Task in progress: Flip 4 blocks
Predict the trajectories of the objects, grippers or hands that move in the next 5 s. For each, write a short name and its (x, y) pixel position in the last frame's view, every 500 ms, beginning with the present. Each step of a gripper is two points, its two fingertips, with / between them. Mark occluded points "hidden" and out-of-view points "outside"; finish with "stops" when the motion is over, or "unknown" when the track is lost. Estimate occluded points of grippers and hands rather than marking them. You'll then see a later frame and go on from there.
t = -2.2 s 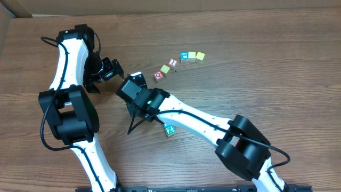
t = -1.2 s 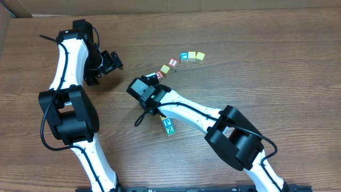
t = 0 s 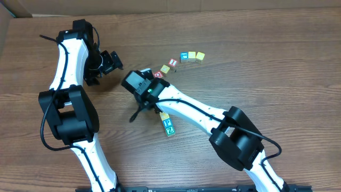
robot's right gripper: (151, 98)/(151, 98) (143, 114)/(143, 114) (151, 117)/(151, 117) (156, 115)/(156, 115) (159, 114)/(159, 114) (161, 113)/(161, 113) (161, 114)/(161, 114) (162, 123)/(162, 123) (163, 129)/(163, 129) (162, 135)/(162, 135) (166, 137)/(166, 137)

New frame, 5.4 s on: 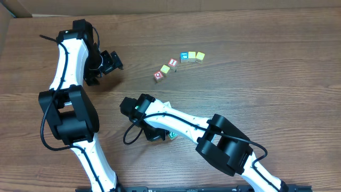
robot's right gripper: (166, 133)/(166, 133) (165, 131)/(165, 131) (162, 131)/(162, 131) (171, 138)/(171, 138) (178, 143)/(178, 143) (181, 145)/(181, 145) (178, 143)/(178, 143) (176, 142)/(176, 142) (174, 139)/(174, 139) (172, 138)/(172, 138) (175, 133)/(175, 133)

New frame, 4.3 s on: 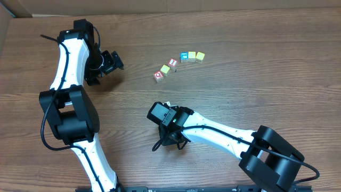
robot's right gripper: (172, 138)/(172, 138) (173, 136)/(173, 136) (175, 136)/(175, 136) (187, 100)/(187, 100) (182, 110)/(182, 110) (178, 114)/(178, 114) (177, 114)/(177, 114) (175, 116)/(175, 116) (181, 117)/(181, 117) (182, 122)/(182, 122) (181, 123)/(181, 123)

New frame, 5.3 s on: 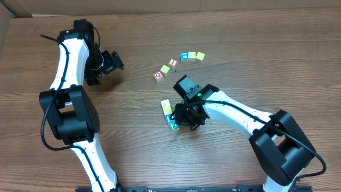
robot's right gripper: (181, 123)/(181, 123) (180, 124)/(180, 124) (179, 124)/(179, 124) (180, 116)/(180, 116) (177, 119)/(177, 119) (177, 118)/(177, 118) (174, 95)/(174, 95) (157, 64)/(157, 64) (162, 92)/(162, 92) (162, 96)/(162, 96) (166, 99)/(166, 99)

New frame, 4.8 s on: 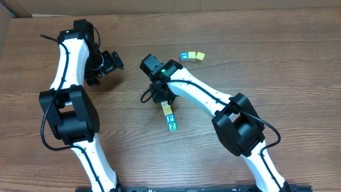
robot's right gripper: (165, 97)/(165, 97) (167, 99)/(167, 99) (175, 86)/(175, 86) (198, 96)/(198, 96) (194, 114)/(194, 114) (192, 118)/(192, 118) (185, 125)/(185, 125) (181, 124)/(181, 124) (180, 124)/(180, 124) stops

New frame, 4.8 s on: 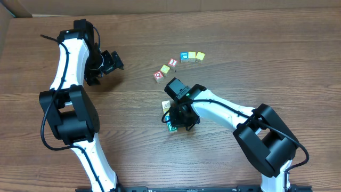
robot's right gripper: (178, 125)/(178, 125) (178, 125)/(178, 125) (184, 104)/(193, 103) (212, 77)/(237, 81) (218, 75)/(243, 80) (220, 68)/(245, 74) (266, 28)/(298, 42) (326, 60)/outside (315, 96)/outside (278, 101)/(312, 99) (263, 103)/(292, 103)

